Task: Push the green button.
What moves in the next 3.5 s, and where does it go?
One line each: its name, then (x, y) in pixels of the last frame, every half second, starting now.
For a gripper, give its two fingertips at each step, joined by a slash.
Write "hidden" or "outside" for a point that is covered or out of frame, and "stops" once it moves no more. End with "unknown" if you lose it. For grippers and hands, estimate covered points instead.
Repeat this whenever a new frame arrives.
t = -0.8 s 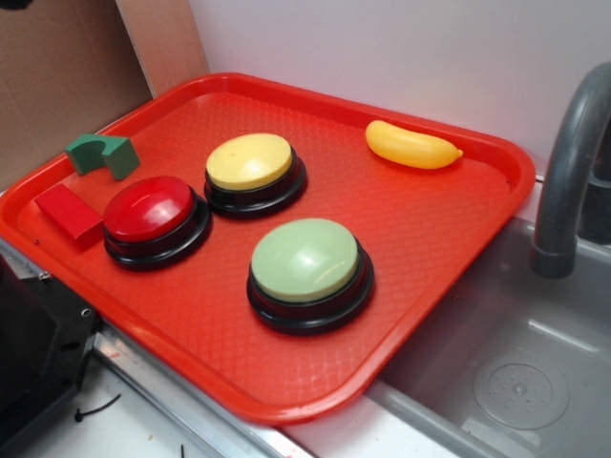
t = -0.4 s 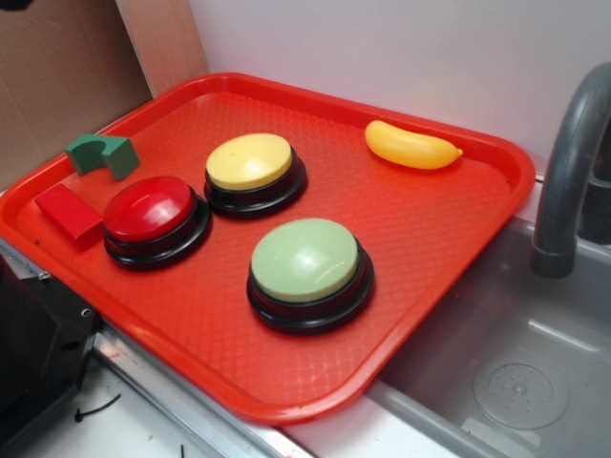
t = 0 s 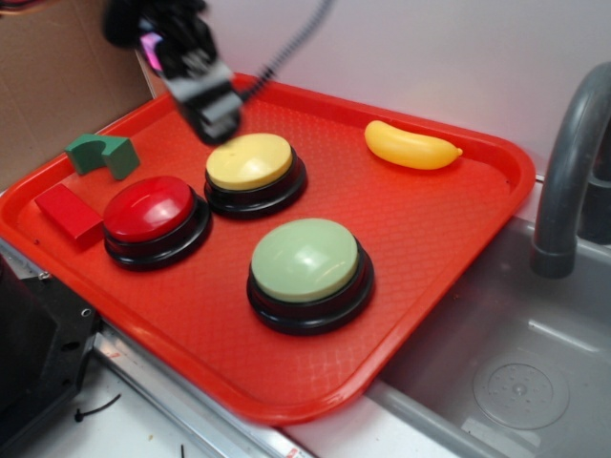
robot's right gripper: (191, 83)/(226, 132) (322, 202)/(341, 269) (308, 234)/(319, 297) (294, 216)/(306, 281) (296, 166)/(318, 226) (284, 143)/(309, 198) (277, 125)/(304, 178) (270, 111)/(297, 163)

